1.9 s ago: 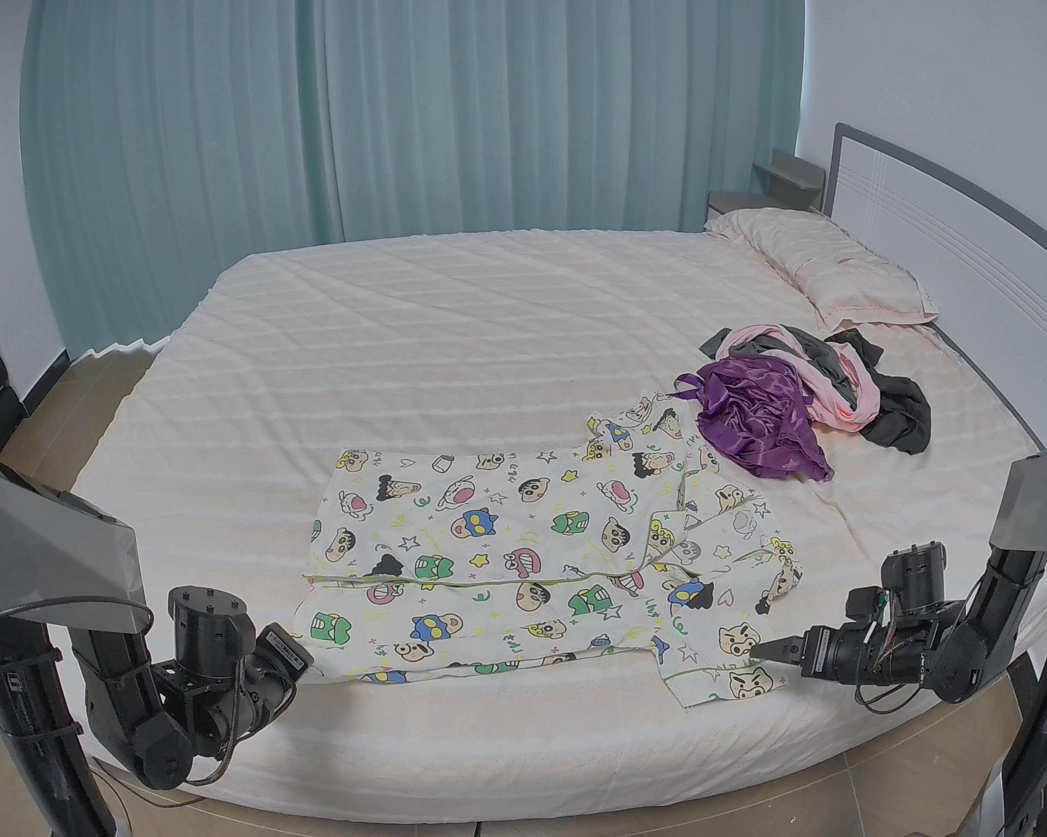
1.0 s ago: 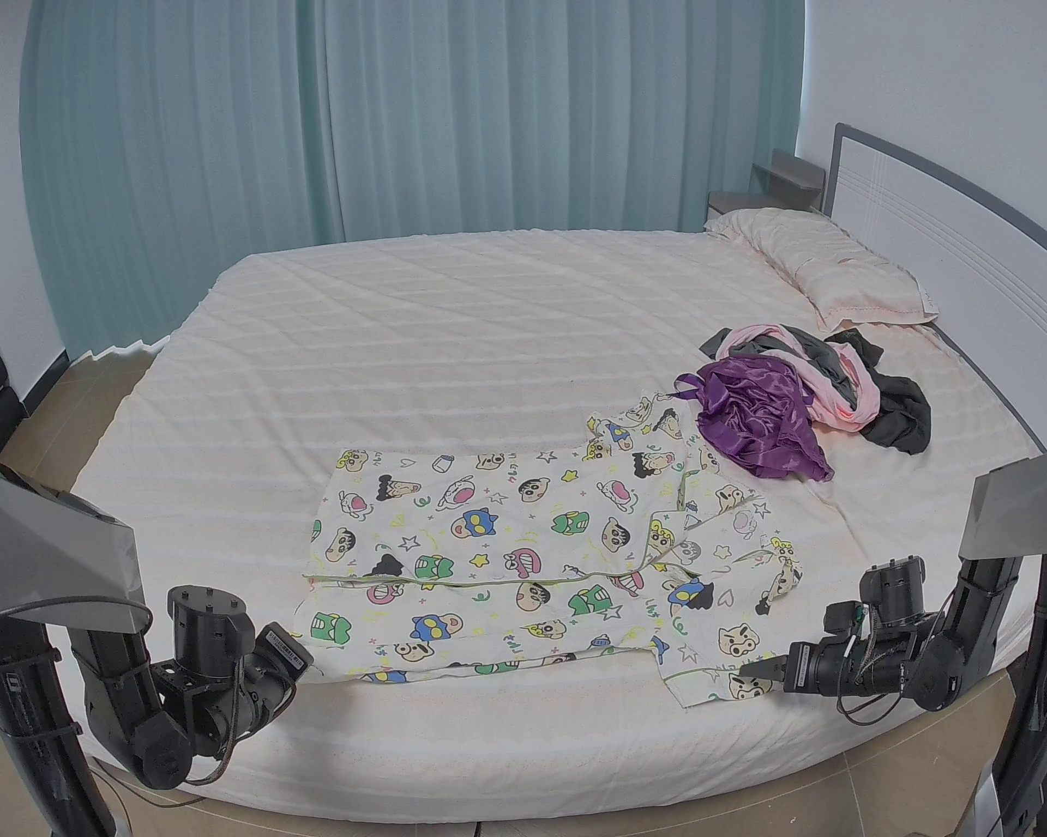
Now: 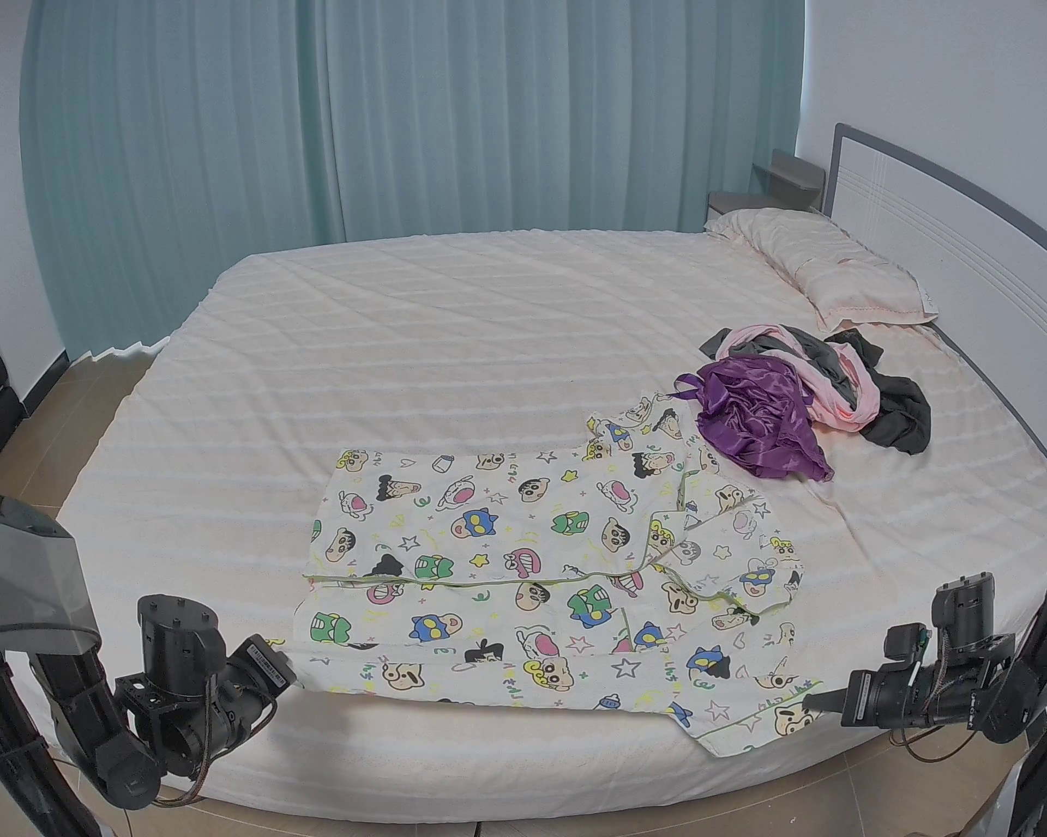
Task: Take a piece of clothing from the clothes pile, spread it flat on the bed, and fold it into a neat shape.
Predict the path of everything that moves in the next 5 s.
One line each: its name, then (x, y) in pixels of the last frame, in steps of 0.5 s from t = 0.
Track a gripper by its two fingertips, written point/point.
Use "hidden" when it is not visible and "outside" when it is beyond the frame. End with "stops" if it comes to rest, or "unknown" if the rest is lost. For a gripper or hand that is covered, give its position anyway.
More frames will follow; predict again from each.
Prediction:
white cartoon-print pajama shirt: (566, 580) (561, 595) (558, 616) (555, 629) (556, 620) (560, 604) (556, 586) (555, 581) stops
robot's left gripper: (279, 661)/(282, 657) (283, 713)/(288, 710) (276, 748)/(281, 747) (271, 775)/(276, 774) (281, 721)/(286, 719) (298, 662)/(303, 659) (309, 615)/(313, 611) (313, 588)/(316, 584) (320, 591)/(323, 587) (307, 607)/(336, 561) (287, 618)/(317, 543)
robot's right gripper: (806, 699)/(808, 699) (830, 745)/(832, 744) (839, 771)/(842, 771) (842, 782)/(845, 780) (845, 733)/(848, 732) (837, 670)/(840, 670) (817, 598)/(820, 599) (791, 561)/(794, 563) (770, 538)/(773, 540) (747, 523)/(786, 567) (741, 519)/(778, 578)

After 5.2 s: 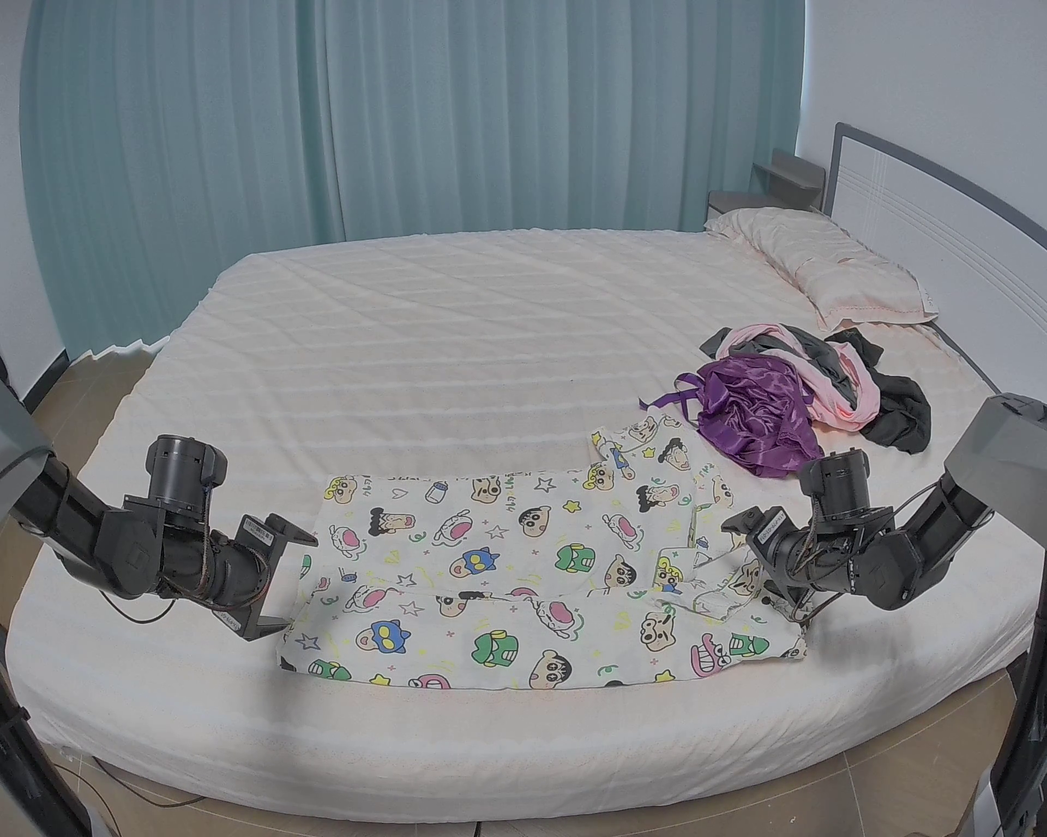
robot's left gripper: (285, 621)/(314, 545) (284, 623)/(313, 546) (283, 622)/(312, 546) (282, 624)/(312, 548) (284, 626)/(313, 549) (284, 626)/(313, 550) (284, 626)/(313, 549) (286, 628)/(317, 551) (288, 638)/(326, 566) (268, 643)/(323, 599) (276, 630)/(333, 606)
robot's right gripper: (728, 526)/(767, 582) (722, 528)/(764, 579) (752, 559)/(754, 562) (764, 554)/(767, 556) (773, 579)/(777, 582) (776, 613)/(782, 617) (739, 602)/(807, 635) (659, 594)/(727, 632) (644, 600)/(710, 636) (671, 593)/(737, 630) (684, 594)/(750, 631)

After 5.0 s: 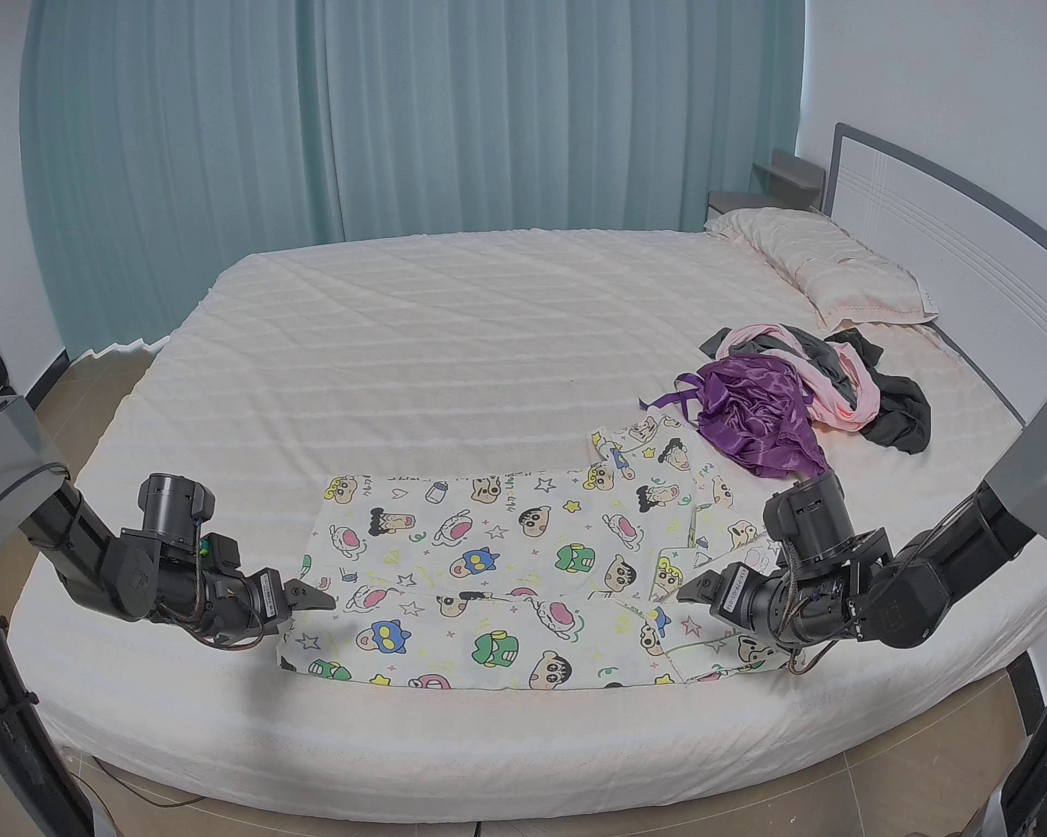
white cartoon-print pajama shirt: (555, 574) (554, 575) (552, 577) (550, 579) (550, 579) (551, 593) (553, 630) (555, 653) stops
robot's left gripper: (276, 630)/(333, 606) (290, 642)/(329, 626) (293, 661)/(296, 659) (289, 677)/(293, 676) (250, 671)/(310, 645) (236, 643)/(288, 599) (237, 643)/(288, 598) (238, 640)/(289, 595) (263, 573)/(312, 529) (302, 556)/(351, 520) (309, 561)/(355, 527)
robot's right gripper: (684, 594)/(750, 631) (684, 592)/(750, 629) (686, 592)/(752, 629) (688, 595)/(754, 631) (710, 587)/(774, 624) (760, 579)/(816, 620) (777, 588)/(830, 630) (777, 592)/(829, 634) (773, 594)/(826, 635) (767, 601)/(822, 640) (762, 605)/(818, 643)

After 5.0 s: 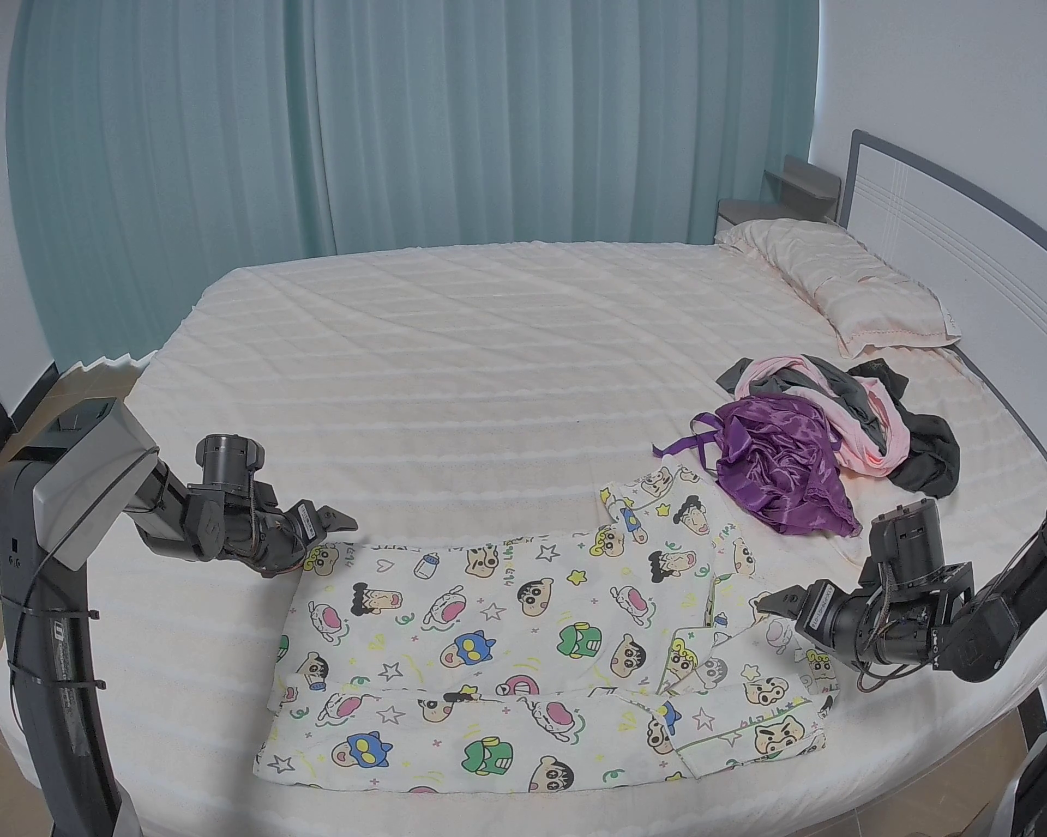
robot's left gripper: (309, 561)/(355, 527) (328, 550)/(331, 548) (317, 545)/(320, 543) (315, 547)/(318, 545) (316, 547)/(319, 544) (315, 542)/(317, 540) (308, 521)/(311, 519) (307, 519)/(310, 517) (305, 527)/(308, 525) (293, 541)/(296, 539) (285, 585)/(288, 583)
robot's right gripper: (762, 605)/(818, 643) (742, 520)/(796, 562) (700, 462)/(755, 490) (676, 476)/(732, 493) (658, 478)/(715, 490) (690, 499)/(693, 499) (696, 480)/(700, 481) (700, 475)/(703, 476) (714, 491)/(718, 491) (720, 501)/(724, 502) (739, 553)/(742, 553)

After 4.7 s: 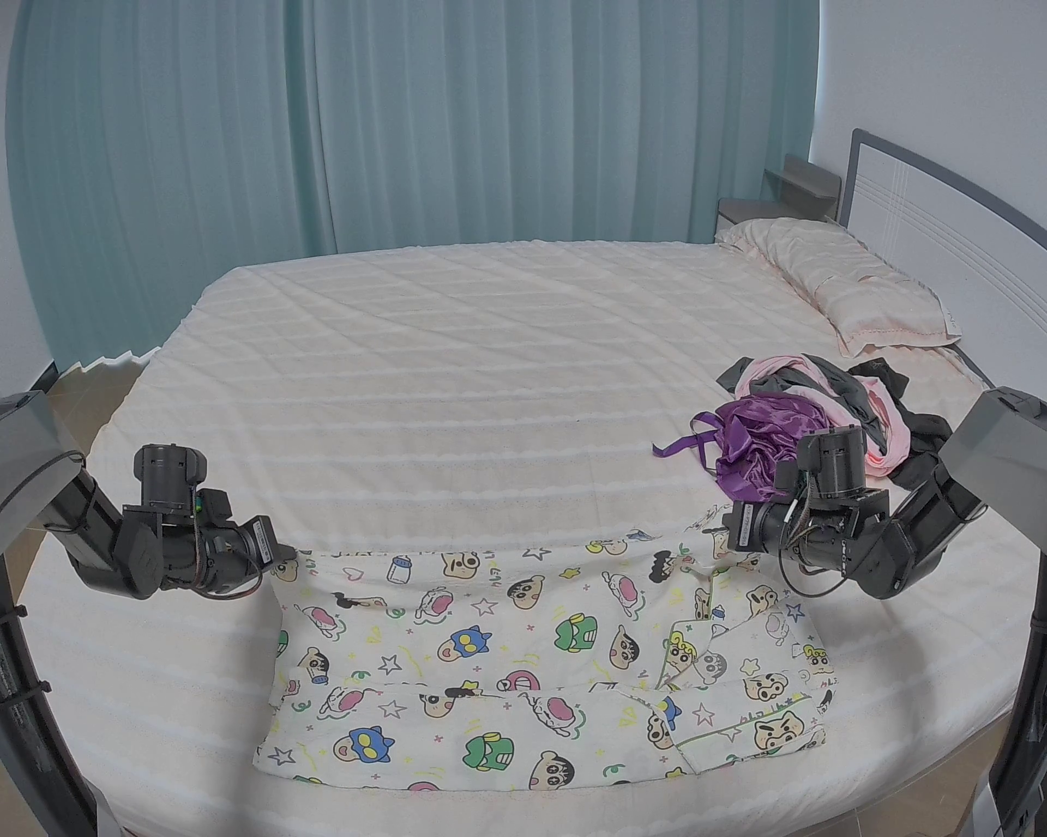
white cartoon-print pajama shirt: (548, 662) (552, 683) (553, 693) stops
robot's left gripper: (289, 555)/(292, 553) (283, 602)/(287, 601) (287, 655)/(290, 655) (264, 686)/(317, 677) (255, 690)/(310, 679) (258, 691)/(312, 677) (258, 689)/(311, 675) (258, 689)/(311, 674) (253, 677)/(304, 656) (251, 668)/(300, 643) (250, 665)/(299, 640)
robot's right gripper: (727, 518)/(730, 518) (744, 577)/(748, 577) (747, 632)/(751, 632) (722, 631)/(780, 639) (733, 620)/(782, 647) (738, 615)/(779, 648) (765, 648)/(768, 650) (759, 648)/(792, 666) (768, 574)/(814, 603) (697, 551)/(750, 579) (697, 569)/(747, 600)

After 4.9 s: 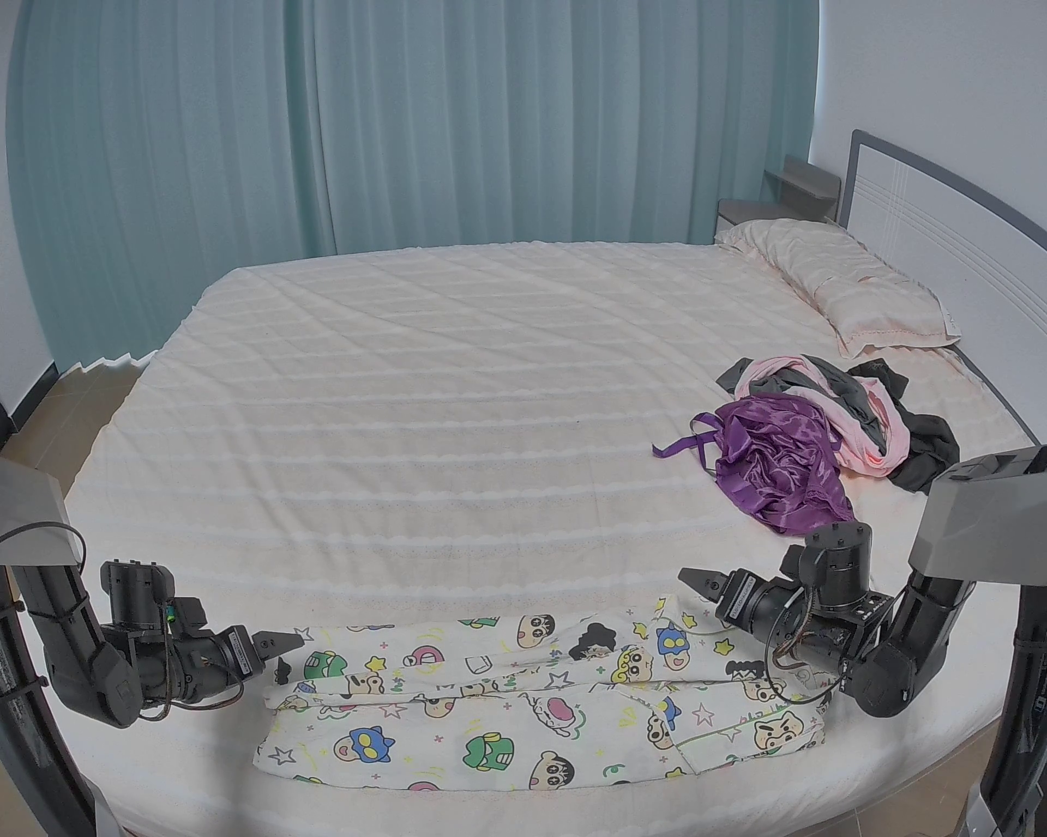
robot's left gripper: (251, 666)/(300, 641) (250, 665)/(298, 640) (249, 662)/(297, 636) (248, 659)/(296, 632) (248, 660)/(296, 633) (248, 659)/(296, 632) (243, 651)/(290, 624) (259, 689)/(306, 651) (289, 703)/(330, 645) (298, 720)/(343, 660) (315, 735)/(361, 675)
robot's right gripper: (685, 572)/(738, 600) (715, 569)/(761, 604) (691, 554)/(746, 578) (631, 583)/(697, 583) (660, 587)/(666, 587) (651, 580)/(658, 580) (634, 569)/(702, 569) (669, 570)/(733, 589) (688, 576)/(748, 605) (701, 573)/(761, 603) (704, 579)/(764, 607)

